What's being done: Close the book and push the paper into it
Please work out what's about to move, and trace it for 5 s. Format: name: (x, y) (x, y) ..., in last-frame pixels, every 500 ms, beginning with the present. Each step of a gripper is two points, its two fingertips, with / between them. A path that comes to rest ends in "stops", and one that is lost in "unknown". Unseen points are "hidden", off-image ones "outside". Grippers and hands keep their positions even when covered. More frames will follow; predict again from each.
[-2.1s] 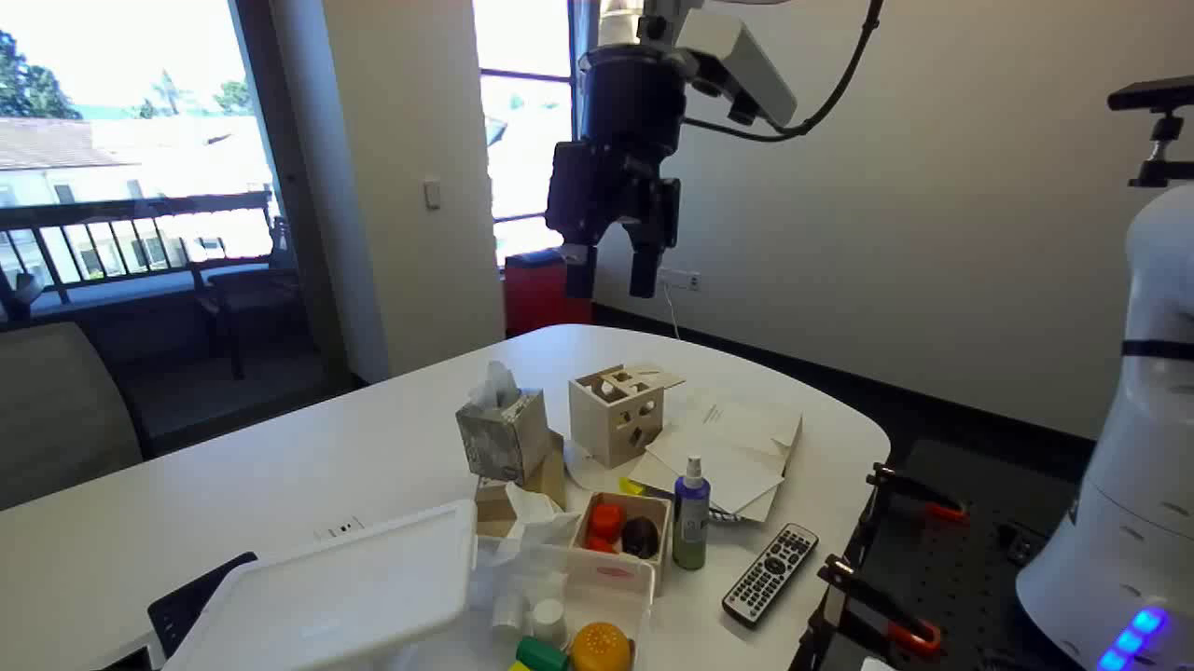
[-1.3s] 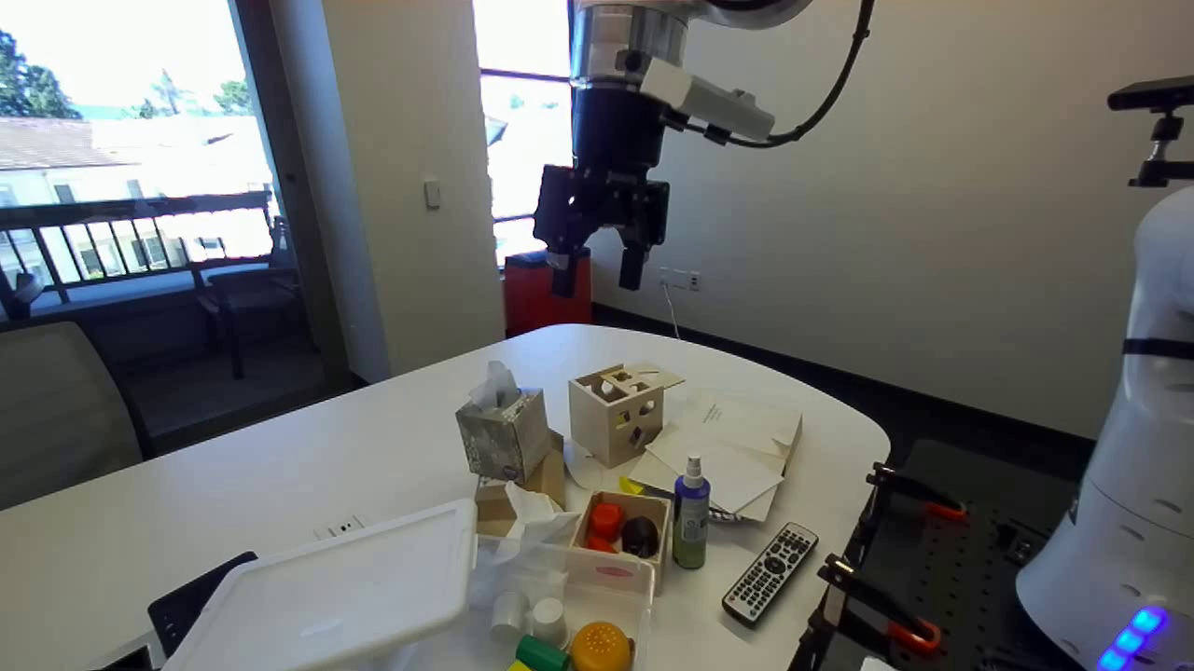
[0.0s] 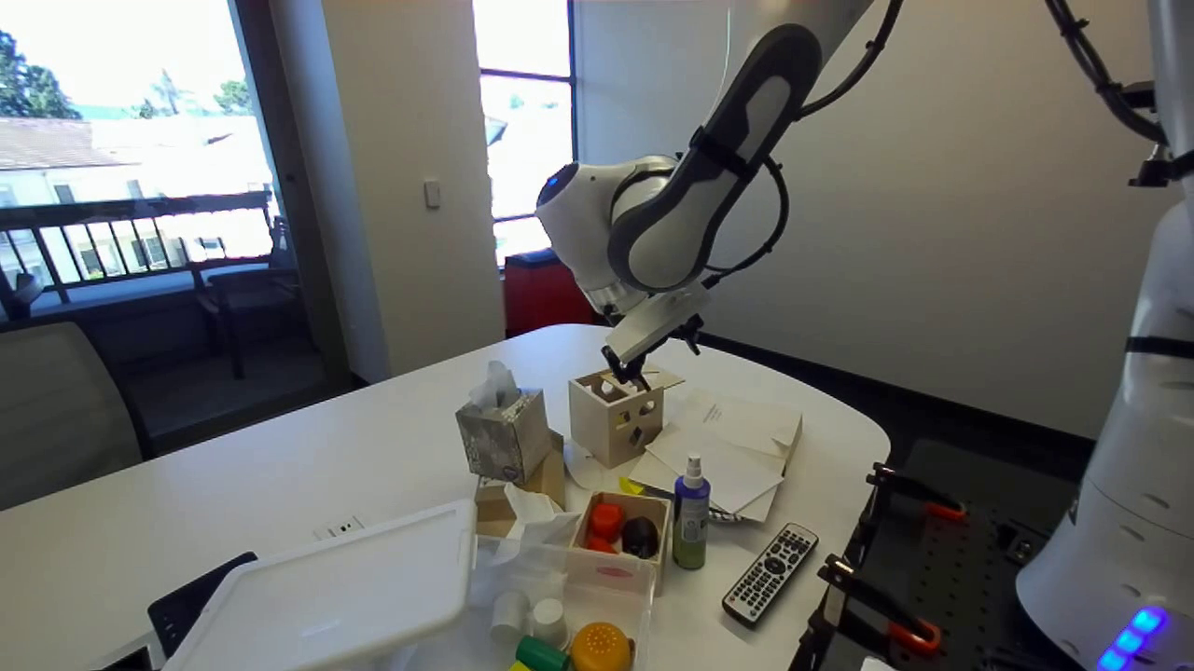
white sheet of paper: (714, 466) (714, 466) (714, 466) (714, 466) (714, 466) (714, 466) (714, 466) (716, 463) (718, 457) (721, 444) (726, 434)
gripper: (691, 355)/(647, 387) (706, 405)/(662, 434) (707, 427)/(665, 456) (707, 430)/(665, 459) (697, 450)/(657, 481) (685, 464)/(647, 496) (688, 463)/(650, 493) (691, 462)/(653, 491) (692, 458)/(652, 485) (698, 446)/(657, 469) (704, 423)/(662, 445)

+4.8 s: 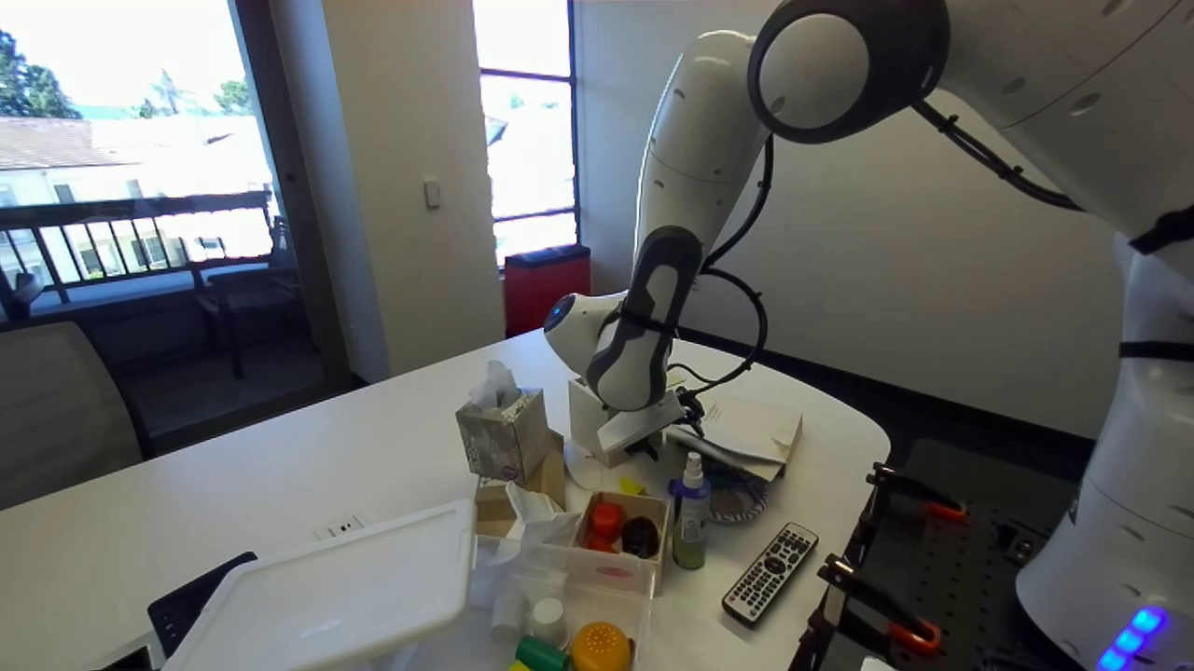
white sheet of paper: (724, 438) (729, 428) (735, 417) hidden hidden hidden hidden (733, 416) stops
gripper: (698, 434)/(657, 457) (717, 410)/(676, 433) (730, 397)/(690, 418) (728, 379)/(688, 399) (731, 364)/(692, 382) (751, 369)/(715, 384) (768, 376)/(733, 391) (778, 393)/(743, 408) (768, 400)/(732, 415) (755, 390)/(719, 401) (747, 375)/(711, 381)

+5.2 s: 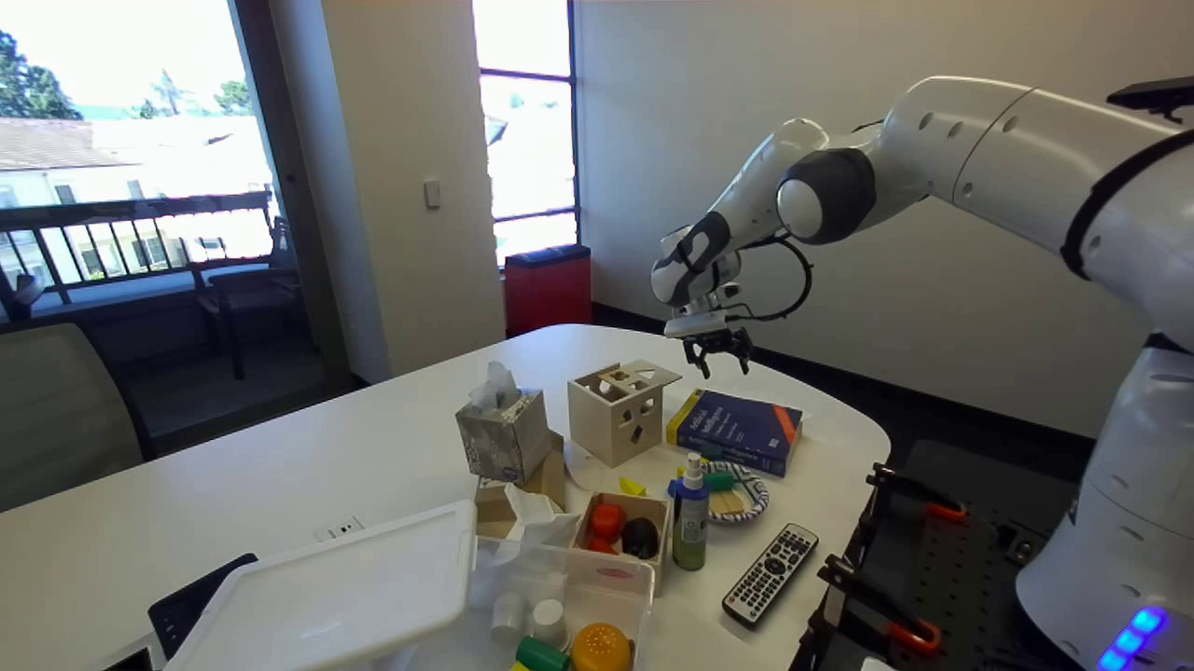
gripper: (745, 373)/(710, 377) (748, 375)/(713, 377) (756, 381)/(723, 380) (761, 383)/(729, 381) (756, 391)/(723, 391) (743, 397)/(708, 396) (734, 395)/(699, 395) (729, 374)/(694, 371) (744, 368)/(713, 363) (764, 375)/(737, 369) (782, 387)/(756, 384)

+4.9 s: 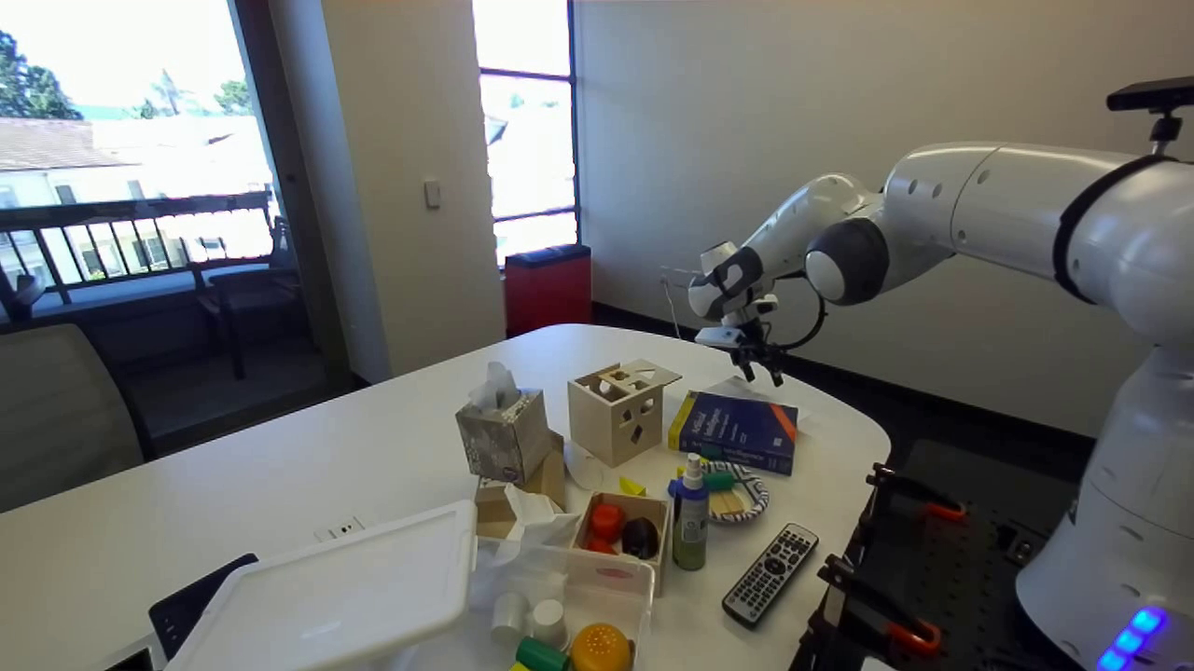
gripper: (779, 385)/(752, 380) (780, 393)/(753, 390) (770, 398)/(742, 395) (759, 402)/(729, 400) (750, 404)/(717, 405) (748, 405)/(715, 406) (752, 405)/(720, 406) (756, 402)/(725, 404) (759, 397)/(731, 399) (763, 394)/(735, 395) (756, 373)/(726, 373)

